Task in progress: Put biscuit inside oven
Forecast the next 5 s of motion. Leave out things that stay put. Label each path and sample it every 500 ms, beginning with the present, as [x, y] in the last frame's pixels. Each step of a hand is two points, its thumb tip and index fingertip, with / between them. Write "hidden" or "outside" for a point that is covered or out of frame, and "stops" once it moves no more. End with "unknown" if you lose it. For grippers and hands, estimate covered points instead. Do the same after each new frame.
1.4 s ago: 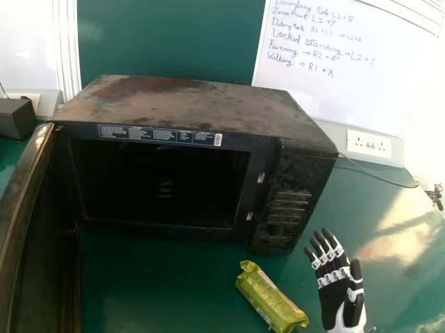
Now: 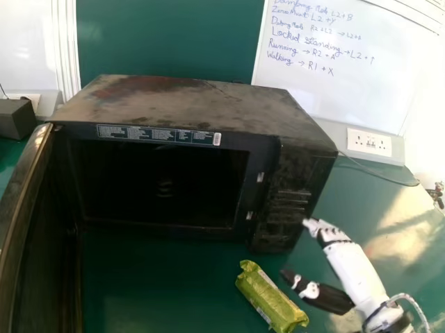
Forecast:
green biscuit packet: [270, 297] [270, 297] [270, 297] [270, 297] [269, 295] [269, 295] [268, 292] [267, 285] [267, 279] [262, 277] [239, 285]
right robot hand: [281, 271]/[300, 221] [274, 288]/[293, 237] [267, 305]/[286, 254] [260, 320]/[280, 269] [255, 322]/[274, 276] [255, 323]/[276, 280] [255, 317]/[276, 277] [255, 307]/[277, 273] [258, 298]/[279, 270] [255, 296]/[275, 270] [233, 307]/[252, 275]

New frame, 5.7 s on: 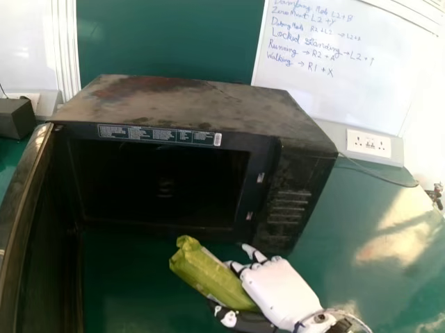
green biscuit packet: [213, 276] [195, 273] [177, 257] [168, 239] [171, 217] [173, 195] [175, 173] [178, 172] stops
right robot hand: [208, 301]/[226, 264] [191, 298]/[208, 262] [171, 283]/[191, 247] [163, 264]/[183, 230] [164, 240]/[186, 211] [165, 215]/[188, 191] [165, 190]/[191, 172] [168, 189]/[194, 171] stops

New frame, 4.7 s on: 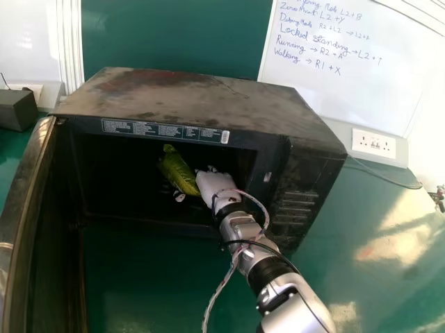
green biscuit packet: [179, 173] [179, 174] [179, 174] [182, 182] stops
right robot hand: [170, 189]/[195, 171] [170, 191]/[195, 172] [170, 191]/[194, 171] [168, 191]/[190, 169] [162, 190]/[189, 168] [173, 207]/[196, 176] [184, 225]/[203, 183] [200, 244]/[215, 194] [236, 271]/[245, 214] [327, 276]/[296, 221] [361, 262]/[328, 225]

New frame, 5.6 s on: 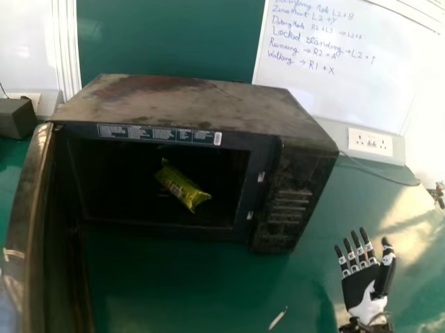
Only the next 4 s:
black microwave oven door: [46, 257] [74, 258] [96, 255] [122, 245] [145, 229] [160, 206] [161, 188] [162, 185] [162, 183]
left robot hand: outside [45, 332]/[61, 294] [73, 332]/[93, 302] [85, 332]/[112, 287] [99, 327]/[125, 258] [116, 297]/[141, 236] [128, 275]/[146, 226] [130, 271]/[148, 225] [131, 269]/[149, 225]
right robot hand: [385, 238]/[362, 228] [375, 238]/[358, 224] [373, 239]/[353, 226] [374, 240]/[353, 228] [372, 241]/[354, 229] [371, 240]/[352, 227] [369, 241]/[350, 228] [366, 242]/[348, 229] [364, 243]/[347, 230]

